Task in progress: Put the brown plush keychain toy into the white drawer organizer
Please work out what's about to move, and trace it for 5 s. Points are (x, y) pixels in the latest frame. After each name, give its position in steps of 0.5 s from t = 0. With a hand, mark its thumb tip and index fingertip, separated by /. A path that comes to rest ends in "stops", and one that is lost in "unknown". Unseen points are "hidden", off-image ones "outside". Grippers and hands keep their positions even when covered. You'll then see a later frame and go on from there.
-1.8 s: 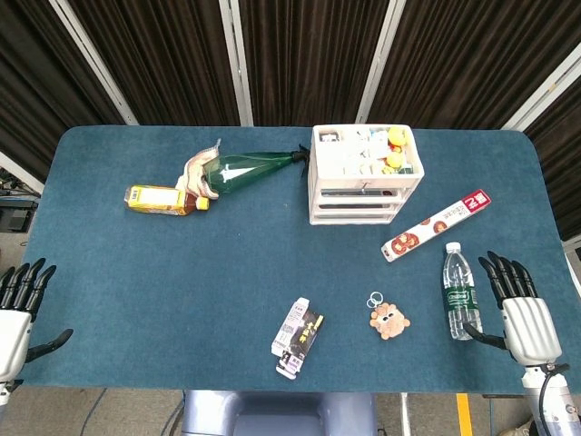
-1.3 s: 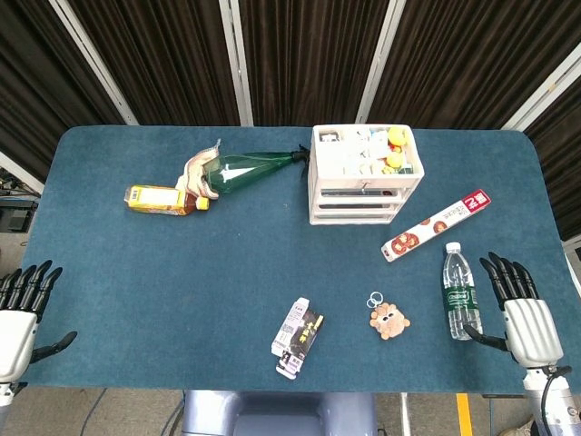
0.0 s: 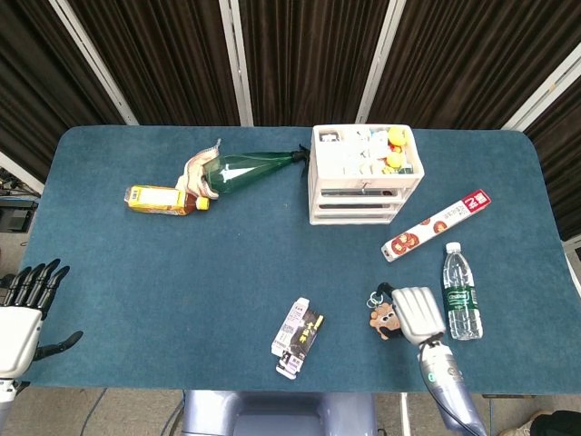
brown plush keychain toy: (389, 319) (389, 319) (389, 319) (389, 319) (389, 319) (389, 319) (390, 319) (390, 320) (391, 322) (392, 322) (382, 303)
right robot hand: (382, 330)/(378, 292) (361, 321)/(359, 290) (368, 312)/(365, 287) (371, 304)/(369, 290) (372, 301)/(371, 292) (373, 302)/(372, 295) (373, 301)/(372, 295) (373, 301)/(371, 293) (375, 301)/(374, 292) (378, 300)/(379, 292) (373, 286)/(374, 275)

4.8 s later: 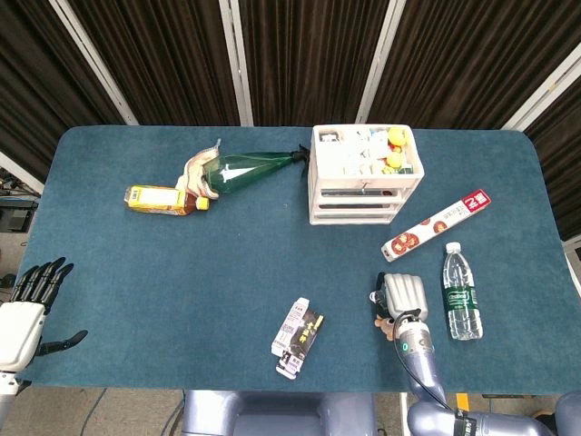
brown plush keychain toy: (391, 321) (368, 277) (360, 238) (359, 221) (357, 209) (366, 206) (370, 210) (362, 213) (356, 211) stops
right robot hand: (377, 298)/(377, 290) (367, 267)/(369, 252) (358, 236)/(362, 217) (354, 216)/(358, 198) (356, 204)/(360, 186) (367, 198)/(373, 180) (374, 202)/(382, 186) (369, 205)/(375, 189) (362, 203)/(367, 187) stops

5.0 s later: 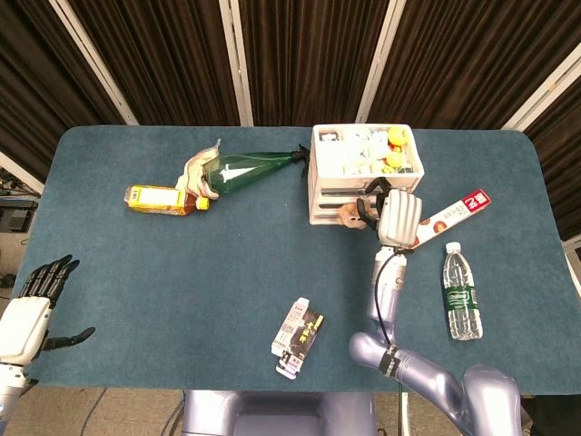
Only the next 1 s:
right robot hand: (360, 201)/(367, 191) (358, 204)/(368, 184) (379, 233)/(389, 203)

